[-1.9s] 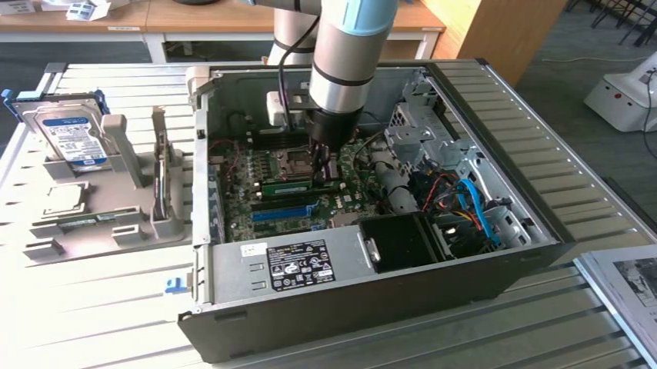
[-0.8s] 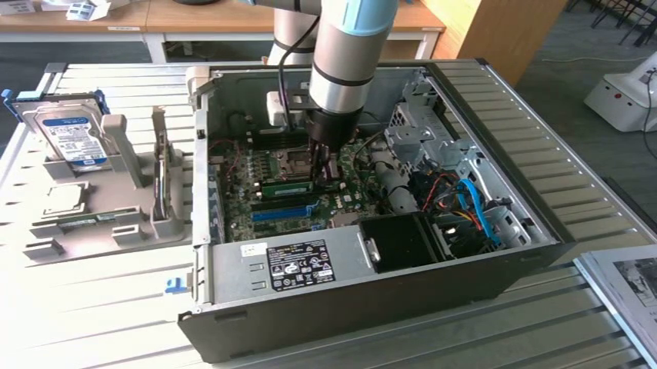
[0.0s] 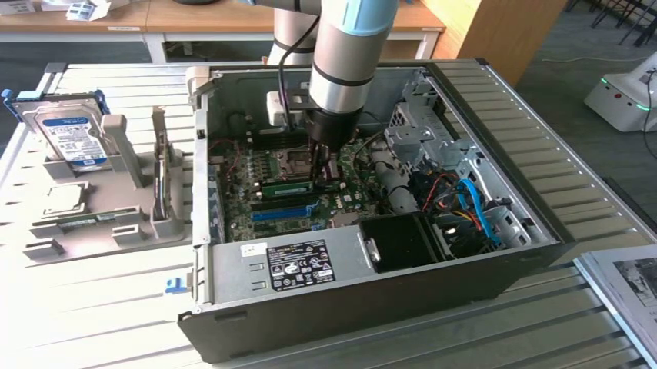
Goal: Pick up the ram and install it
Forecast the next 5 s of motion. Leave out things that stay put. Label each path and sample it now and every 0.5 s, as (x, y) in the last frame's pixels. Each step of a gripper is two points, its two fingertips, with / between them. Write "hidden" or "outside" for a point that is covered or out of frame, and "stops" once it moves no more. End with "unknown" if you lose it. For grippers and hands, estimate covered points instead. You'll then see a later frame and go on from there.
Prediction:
black robot gripper: (319, 191)/(316, 178) (319, 189)/(316, 177) (319, 188)/(317, 175) (319, 186)/(317, 174) (319, 185)/(317, 172) (320, 182)/(317, 170) (320, 180)/(317, 168) (320, 177)/(318, 166) (321, 174)/(318, 163) stops

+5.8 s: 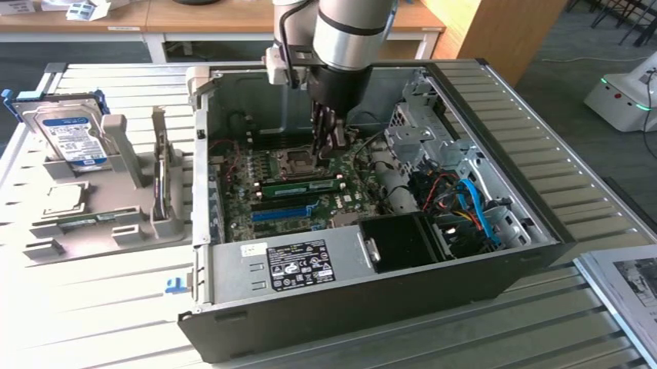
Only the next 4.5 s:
black robot gripper: (322, 166)/(319, 155) (322, 164)/(319, 153) (322, 162)/(319, 151) (322, 159)/(319, 148) (323, 157)/(319, 146) (323, 155)/(320, 144) (323, 152)/(320, 141) (324, 150)/(321, 139) stops

